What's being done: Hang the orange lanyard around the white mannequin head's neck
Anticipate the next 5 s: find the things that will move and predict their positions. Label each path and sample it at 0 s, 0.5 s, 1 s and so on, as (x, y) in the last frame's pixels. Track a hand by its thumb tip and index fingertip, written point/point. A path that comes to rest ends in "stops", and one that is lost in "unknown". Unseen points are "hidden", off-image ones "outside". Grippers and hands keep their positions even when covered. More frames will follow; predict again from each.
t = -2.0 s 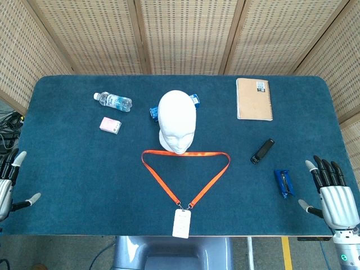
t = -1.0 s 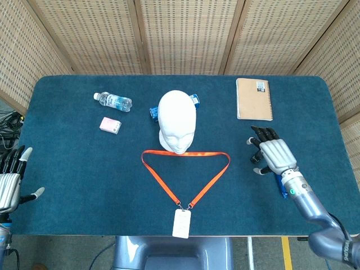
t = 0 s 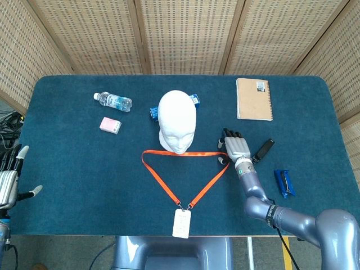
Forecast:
orange lanyard with white badge: (184, 187) (184, 187) (184, 187) (184, 187) (184, 187) (184, 188) (184, 188) (184, 189) (184, 191) (182, 195) (179, 193)
left robot hand: (42, 186)/(28, 146) (40, 186)/(27, 146) (48, 184)/(38, 144) (97, 159)/(103, 140) (131, 155)/(135, 146) (141, 153)/(145, 146) (148, 154)/(151, 148) (149, 156)/(150, 152) (148, 159)/(149, 156) (143, 165)/(144, 161) (139, 162)/(140, 158)
right robot hand: (219, 158)/(219, 148) (220, 156)/(220, 152) (218, 157)/(219, 154) (221, 156)/(222, 153) (220, 157)/(221, 154) (217, 159)/(218, 156) (215, 160)/(216, 157) (215, 160)/(216, 157) (215, 162)/(215, 159) (214, 168)/(214, 165) (206, 165)/(205, 162)

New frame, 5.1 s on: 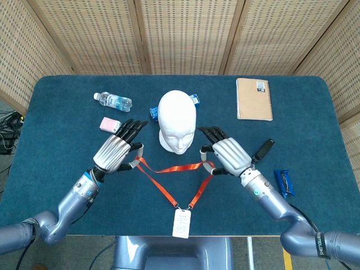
orange lanyard with white badge: (178, 192) (169, 170) (171, 145) (173, 127) (176, 125) (174, 138) stops
left robot hand: (138, 161)/(139, 157) (135, 143)/(135, 139) (136, 125)/(136, 121) (131, 106)/(130, 102) (135, 97)/(135, 81) (129, 107)/(119, 62) (95, 129)/(86, 84) (61, 157)/(49, 115) (44, 171)/(28, 130) stops
right robot hand: (204, 164)/(203, 160) (199, 145)/(199, 142) (196, 120)/(196, 116) (201, 92)/(202, 88) (205, 93)/(209, 82) (214, 100)/(224, 61) (236, 118)/(241, 80) (239, 146)/(233, 120) (206, 183)/(192, 163) (195, 182)/(184, 167) (192, 184)/(182, 170)

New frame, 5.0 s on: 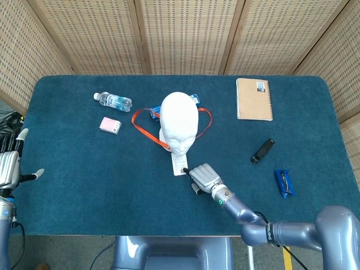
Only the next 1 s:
orange lanyard with white badge: (174, 139) (174, 152) (176, 161)
right robot hand: (192, 184)/(182, 170) (193, 201)/(180, 188) (202, 217)/(190, 212)

